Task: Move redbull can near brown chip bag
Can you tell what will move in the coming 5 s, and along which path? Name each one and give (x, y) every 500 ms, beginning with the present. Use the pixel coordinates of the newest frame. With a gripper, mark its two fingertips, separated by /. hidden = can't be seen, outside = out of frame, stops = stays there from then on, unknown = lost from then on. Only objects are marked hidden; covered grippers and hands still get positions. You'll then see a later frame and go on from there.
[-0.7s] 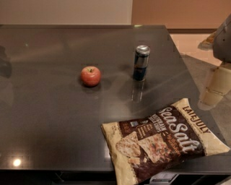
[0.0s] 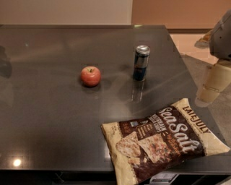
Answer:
blue and silver Red Bull can: (141, 63) (141, 63) (141, 63) (141, 63) (141, 63) (141, 63) (141, 64) (141, 65) (144, 69) (147, 77) (150, 85)
robot gripper: (201, 104)/(196, 45) (186, 94)/(185, 42) (172, 84)/(174, 39) (158, 76)/(163, 38) (148, 72)/(155, 38) (143, 70)/(150, 40) (140, 66)/(145, 45) (140, 64)/(143, 50) (143, 67)/(146, 52) (147, 76)/(150, 59) (150, 83)/(153, 66)

